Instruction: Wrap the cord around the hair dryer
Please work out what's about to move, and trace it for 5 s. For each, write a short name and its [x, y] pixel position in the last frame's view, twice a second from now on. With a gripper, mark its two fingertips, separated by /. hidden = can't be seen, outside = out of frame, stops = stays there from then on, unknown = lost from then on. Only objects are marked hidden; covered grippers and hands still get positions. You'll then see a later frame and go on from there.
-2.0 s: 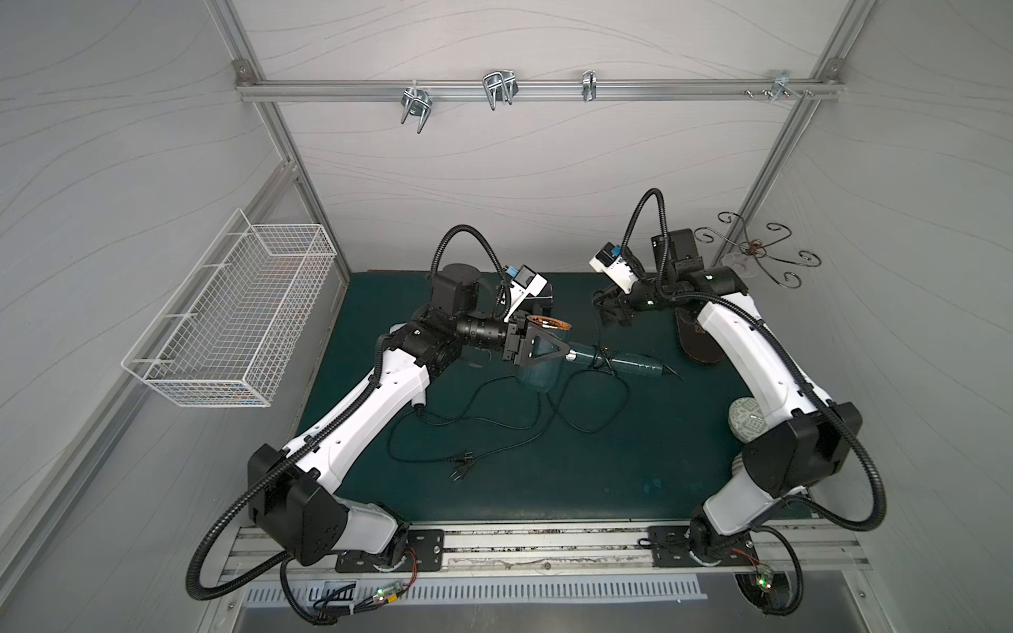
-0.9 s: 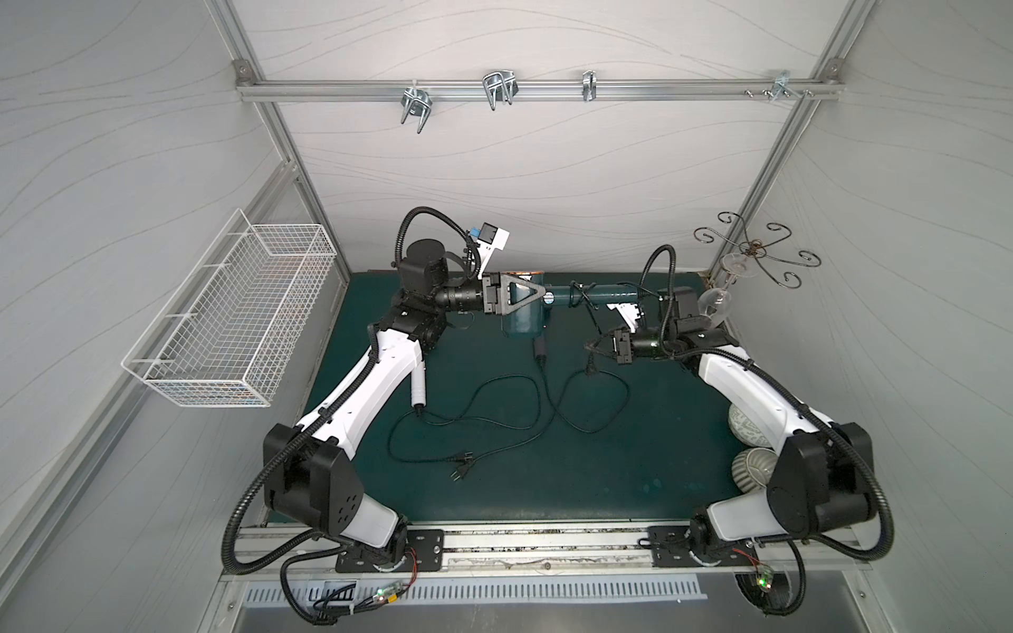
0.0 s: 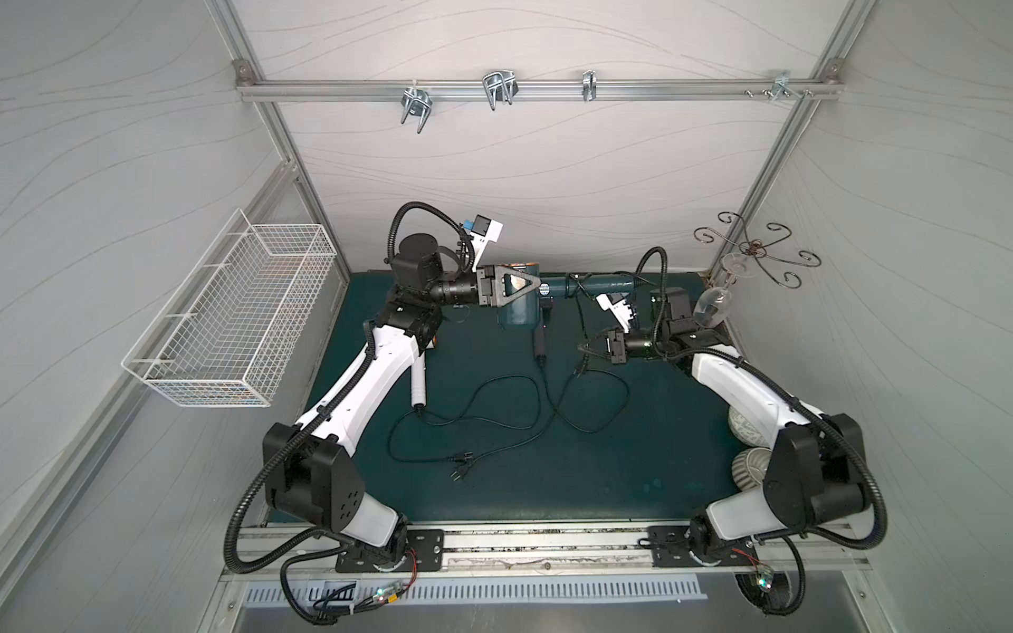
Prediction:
teal hair dryer: [556, 293] [543, 291] [540, 316] [540, 341] [552, 369] [559, 389] [564, 398] [570, 399] stops
left gripper: [540, 282]/[535, 298] [527, 282]/[524, 296] [528, 305]/[525, 318] [532, 329]/[528, 341] [547, 362]/[539, 371] [555, 381]/[544, 388] [558, 387]/[547, 393] [564, 386]/[552, 392] [567, 382]/[556, 387] stops
right gripper: [578, 347]/[581, 351] [579, 362]/[582, 367] [584, 377]/[589, 381] [586, 386]/[593, 389] [583, 370]/[588, 373] [576, 369]/[581, 373] [570, 379]/[575, 384] [571, 381]/[576, 386] [575, 379]/[579, 384] stops

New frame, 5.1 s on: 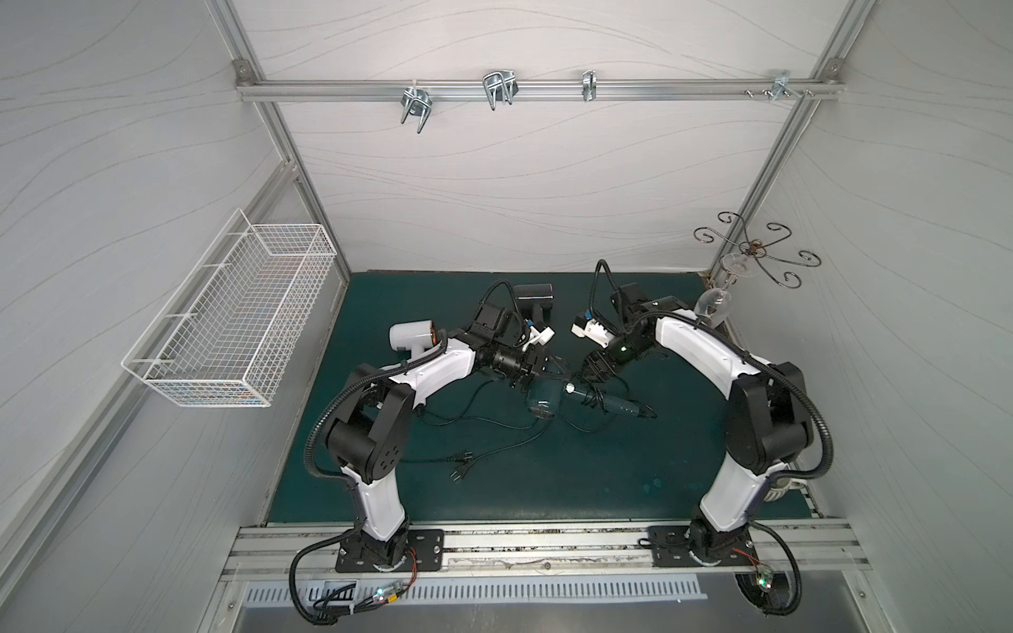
teal hair dryer: [576, 396] [576, 397] [576, 399] [575, 401] [574, 402] [571, 401] [569, 397] [563, 395] [558, 394] [586, 363] [608, 333]
left gripper: [565, 378]/[554, 385] [565, 378]/[553, 386] [565, 378]/[552, 388] [565, 378]/[551, 389] [565, 379]/[550, 390] [564, 379]/[549, 390] [563, 376]/[547, 387] [557, 372]/[542, 385] [553, 369]/[538, 383] [554, 356]/[541, 371] [545, 347]/[532, 365]
right gripper: [578, 375]/[584, 380] [580, 376]/[589, 382] [583, 375]/[595, 382] [587, 369]/[604, 377] [590, 368]/[610, 378] [580, 384]/[598, 395] [566, 394]/[582, 408] [562, 399]/[575, 412] [562, 403]/[571, 413] [586, 376]/[593, 385] [608, 346]/[614, 353]

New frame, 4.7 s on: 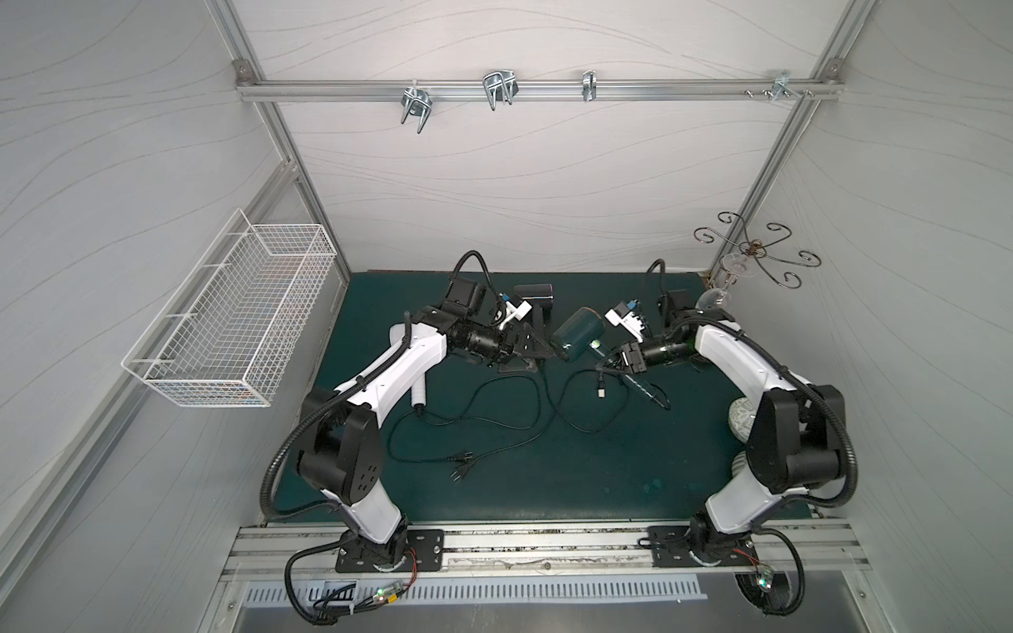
teal hair dryer: [600, 348] [613, 326] [621, 321] [626, 323] stops
left gripper: [556, 350]/[543, 366] [540, 345]/[527, 364] [538, 344]/[526, 364] [538, 343]/[526, 364] [537, 343]/[525, 364] [529, 342]/[517, 363] [509, 346]/[499, 366] [503, 353]/[492, 371] stops
right gripper: [598, 362]/[605, 370] [613, 337]/[619, 345] [620, 331]/[626, 339] [624, 329]/[631, 339] [630, 326]/[638, 342] [629, 324]/[637, 341] [567, 329]/[574, 343] [527, 324]/[542, 333] [526, 328]/[545, 331] [529, 331]/[544, 332] [535, 330]/[546, 329]

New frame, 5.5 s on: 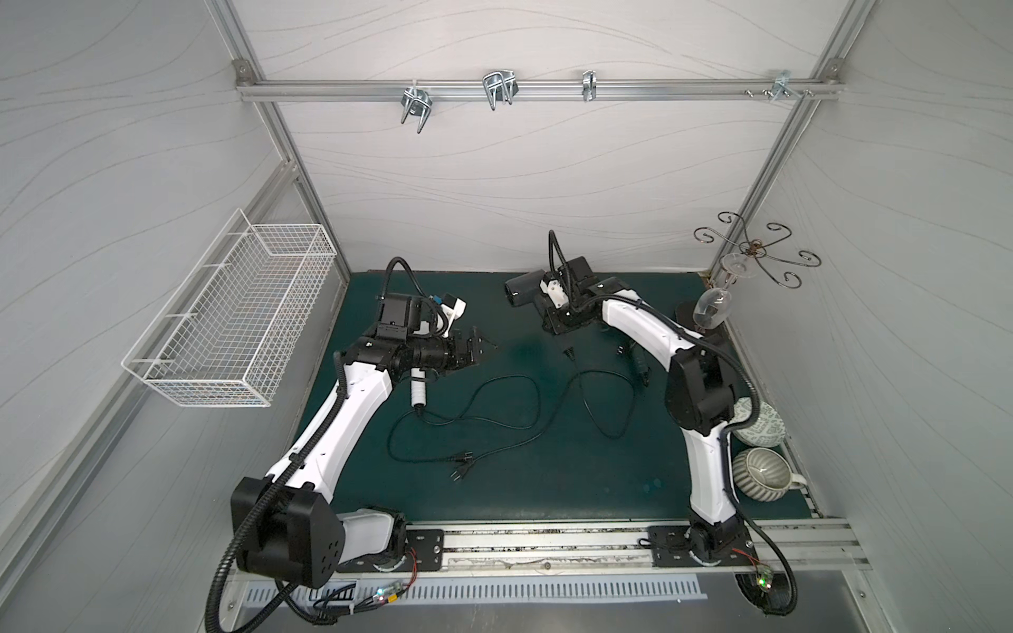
grey and magenta hair dryer: [538, 301] [544, 335] [540, 364] [529, 374] [521, 380] [519, 380] [513, 358] [492, 350] [477, 337] [475, 328] [472, 320]
left gripper: [497, 345]/[488, 362] [503, 345]/[493, 362] [514, 355]/[502, 370] [520, 367]/[508, 378] [522, 372]/[511, 381] [522, 372]/[511, 381] [518, 351]/[508, 362] [496, 342]/[487, 354] [482, 330]/[474, 342] [479, 321]/[471, 334] [477, 312]/[469, 326]
right gripper: [546, 328]/[557, 324] [565, 360]/[573, 352] [570, 385]/[575, 374] [561, 392]/[566, 377] [556, 394]/[560, 377] [556, 394]/[560, 377] [559, 372]/[565, 358] [587, 368]/[594, 365] [593, 381]/[604, 392] [588, 381]/[600, 392] [583, 381]/[596, 391]

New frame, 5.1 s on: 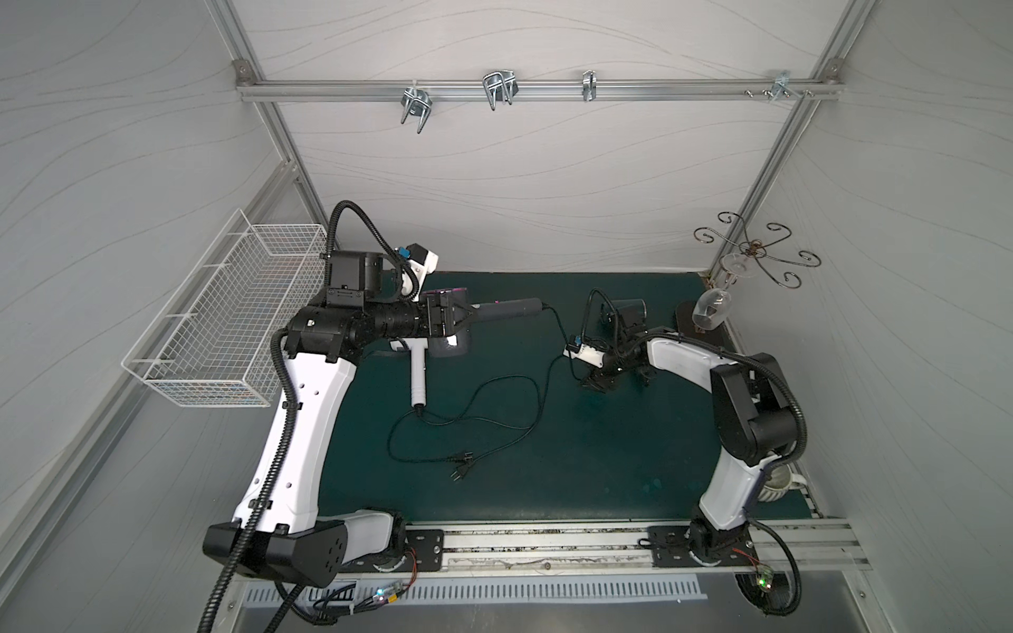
grey and magenta hair dryer: [472, 318] [472, 312] [469, 282] [473, 261] [481, 245] [496, 277] [505, 325] [503, 342] [504, 349] [522, 354] [521, 344]
left gripper: [476, 310]/[469, 324] [475, 307]/[469, 320] [472, 275]/[465, 290] [473, 255]/[469, 269] [478, 241]/[473, 255] [494, 272]/[488, 285] [503, 319]/[497, 331] [503, 337]/[497, 348] [505, 344]/[498, 354] [522, 349]/[513, 358] [520, 340]/[512, 351]
right gripper: [582, 381]/[595, 391] [592, 370]/[598, 375] [595, 350]/[602, 353] [602, 315]/[606, 318] [646, 279]/[651, 283] [622, 297]/[627, 301] [601, 311]/[606, 314] [592, 303]/[597, 306] [591, 303]/[596, 307] [579, 301]/[583, 304] [579, 302]/[584, 306]

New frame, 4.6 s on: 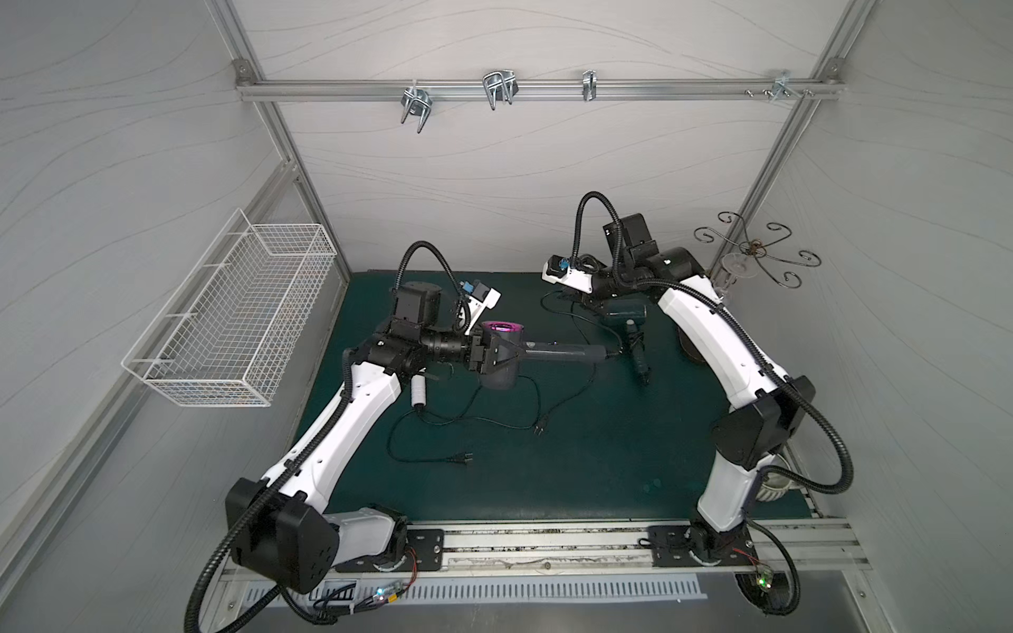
grey and magenta hair dryer: [526, 354] [520, 341] [502, 327] [481, 313] [469, 306] [468, 306] [457, 284] stops
left gripper: [526, 350]/[516, 359] [519, 338]/[511, 349] [501, 323]/[494, 334] [481, 308]/[474, 319] [472, 303]/[464, 313] [475, 305]/[464, 313] [462, 282]/[453, 292] stops
right gripper: [576, 301]/[581, 304] [580, 302]/[585, 306] [571, 323]/[578, 329] [560, 349]/[568, 357] [556, 350]/[568, 360] [566, 327]/[581, 338] [576, 351]/[588, 359] [582, 363]/[591, 373] [572, 386]/[582, 397] [547, 409]/[560, 420] [540, 407]/[552, 419]

